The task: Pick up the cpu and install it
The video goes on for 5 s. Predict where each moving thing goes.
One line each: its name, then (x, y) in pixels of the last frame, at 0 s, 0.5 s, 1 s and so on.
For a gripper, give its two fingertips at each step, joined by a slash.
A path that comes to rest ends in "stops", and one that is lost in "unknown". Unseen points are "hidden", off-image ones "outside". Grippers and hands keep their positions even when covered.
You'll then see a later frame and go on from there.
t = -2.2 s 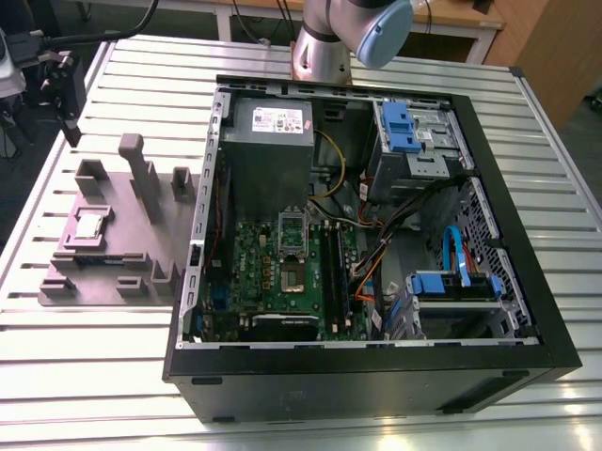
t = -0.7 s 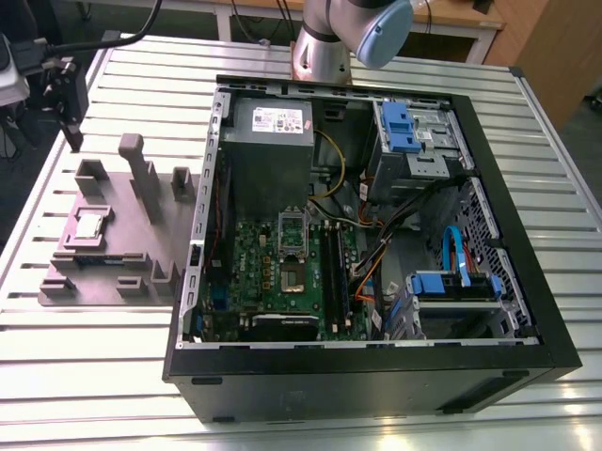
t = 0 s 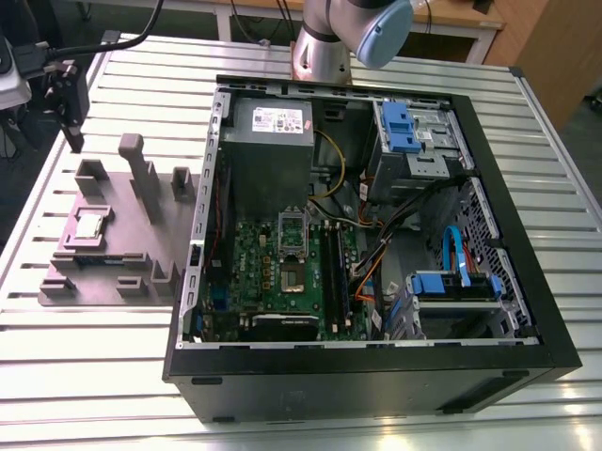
robot gripper: (34, 148)/(76, 151) (35, 150)/(77, 153) (36, 151)/(78, 154) (38, 153)/(79, 156) (39, 157)/(80, 160) (41, 160)/(81, 163) (42, 164)/(82, 167) stops

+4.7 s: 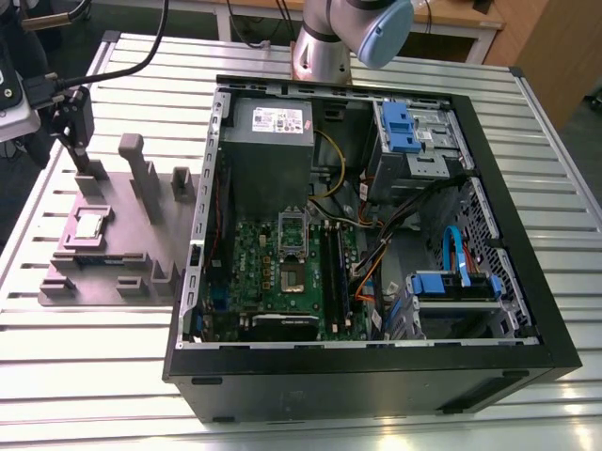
robot gripper: (43, 166)/(83, 170) (44, 168)/(83, 172) (44, 170)/(84, 174) (45, 172)/(84, 175) (46, 174)/(84, 177) (46, 176)/(85, 179) (47, 179)/(86, 181) (48, 182)/(86, 184) (49, 185)/(87, 187) stops

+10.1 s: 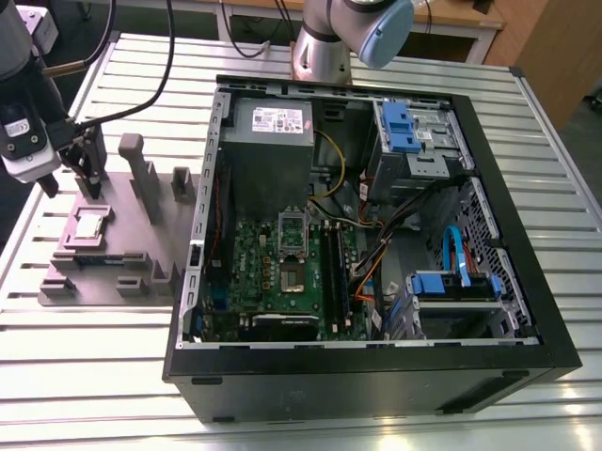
robot gripper: (53, 195)/(94, 197) (54, 196)/(95, 198) (54, 196)/(95, 198) (55, 198)/(96, 200) (56, 201)/(97, 202) (58, 206)/(99, 206) (60, 211)/(100, 211) stops

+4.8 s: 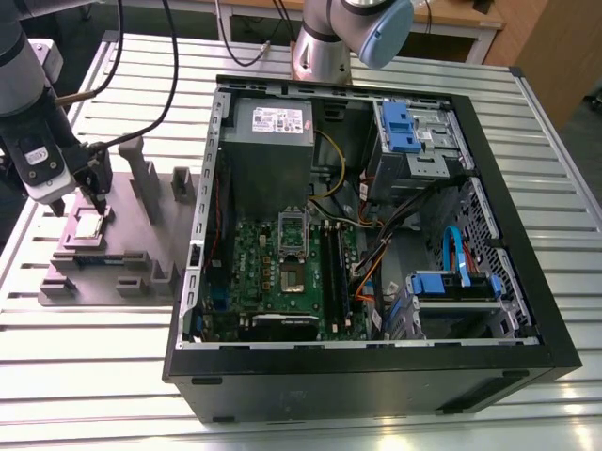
robot gripper: (61, 214)/(101, 213) (62, 217)/(102, 216) (63, 220)/(102, 219) (65, 224)/(103, 222) (67, 226)/(104, 225) (67, 226)/(104, 225) (67, 227)/(104, 225) (67, 228)/(104, 226) stops

